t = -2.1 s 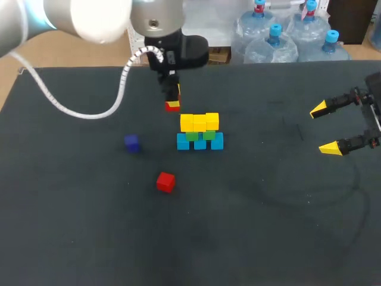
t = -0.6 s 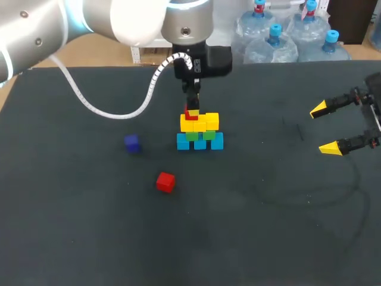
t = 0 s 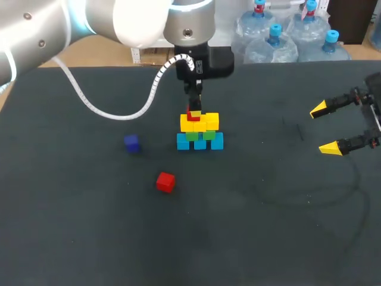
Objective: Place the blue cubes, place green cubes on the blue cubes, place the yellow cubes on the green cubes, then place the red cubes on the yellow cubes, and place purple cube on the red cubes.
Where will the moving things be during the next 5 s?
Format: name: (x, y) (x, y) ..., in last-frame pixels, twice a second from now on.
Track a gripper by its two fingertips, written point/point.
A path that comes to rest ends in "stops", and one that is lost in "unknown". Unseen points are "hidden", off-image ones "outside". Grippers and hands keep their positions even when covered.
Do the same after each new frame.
robot's left gripper: (196, 105)/(196, 114) (196, 105)/(196, 114) (196, 106)/(196, 114) (196, 107)/(195, 115) (195, 106)/(195, 116) (197, 92)/(197, 115) (182, 79)/(180, 106) (156, 97)/(146, 126) (148, 130)/(137, 161) (155, 153)/(144, 185) (164, 162)/(155, 191)

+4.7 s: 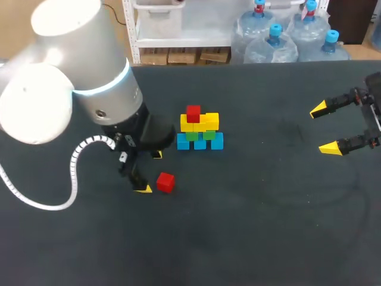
red cube: (166, 182) (166, 182) (166, 182) (166, 182) (166, 182) (171, 178) (179, 176) (196, 176) (214, 177) (225, 182) (220, 192)
robot's left gripper: (158, 158)/(148, 189) (166, 163)/(157, 189) (164, 167)/(157, 190) (160, 169)/(155, 188) (163, 171)/(159, 186) (162, 171)/(160, 181) (172, 165)/(171, 175) (189, 167)/(189, 177) (208, 168)/(208, 178) (218, 172)/(219, 182) (225, 170)/(226, 191)

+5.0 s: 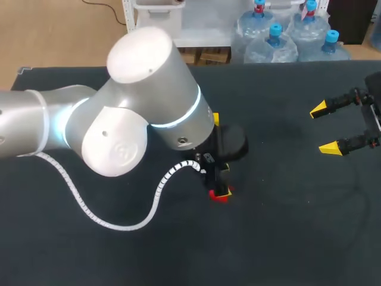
robot's left gripper: (225, 170)/(226, 191) (215, 155)/(218, 188) (180, 151)/(177, 186) (133, 146)/(123, 181) (108, 138)/(99, 173) (96, 132)/(92, 168) stops
robot's right gripper: (320, 148)/(312, 116) (320, 148)/(312, 116) (320, 148)/(312, 116) (320, 148)/(312, 116) (320, 148)/(312, 116) (320, 148)/(312, 116) (320, 148)/(312, 116) (315, 160)/(304, 125) (294, 173)/(270, 139) (269, 183)/(238, 155) (255, 189)/(223, 164)

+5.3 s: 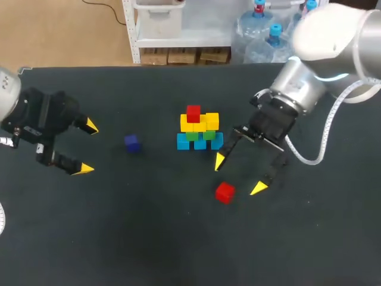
red cube: (225, 193) (225, 193) (225, 193) (226, 194) (233, 176) (241, 159) (247, 138) (249, 118) (242, 107) (227, 106) (212, 106)
robot's right gripper: (249, 193)/(216, 171) (244, 199)/(212, 178) (234, 195)/(219, 185) (231, 194)/(219, 186) (230, 188)/(220, 181) (241, 165)/(233, 157) (249, 136)/(243, 126) (251, 117)/(249, 106) (242, 109)/(241, 97) (224, 105)/(223, 94) (212, 108)/(211, 97)

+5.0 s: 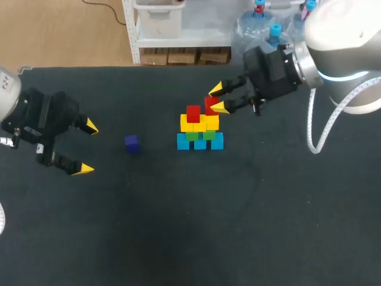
red cube: (212, 106) (209, 106) (210, 108) (209, 110) (207, 110) stops
robot's right gripper: (212, 108)/(211, 97) (209, 108)/(209, 97) (210, 109)/(210, 99) (210, 111)/(210, 100) (209, 112)/(208, 101) (207, 112)/(207, 101) (208, 113)/(207, 103) (207, 112)/(207, 102) (207, 113)/(206, 102) (206, 113)/(206, 99) (217, 101)/(217, 93)

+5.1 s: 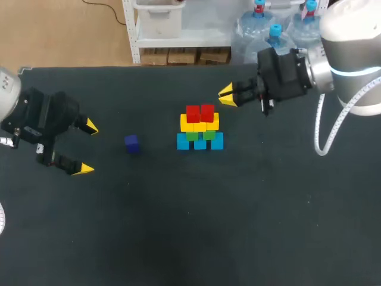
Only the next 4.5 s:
robot's right gripper: (221, 100)/(221, 96) (220, 105)/(220, 105) (218, 106)/(218, 106) (215, 105)/(215, 105) (213, 105)/(213, 105) (213, 104)/(213, 104) (216, 106)/(216, 106) (216, 110)/(216, 110) (214, 111)/(214, 110) (213, 111)/(213, 111)

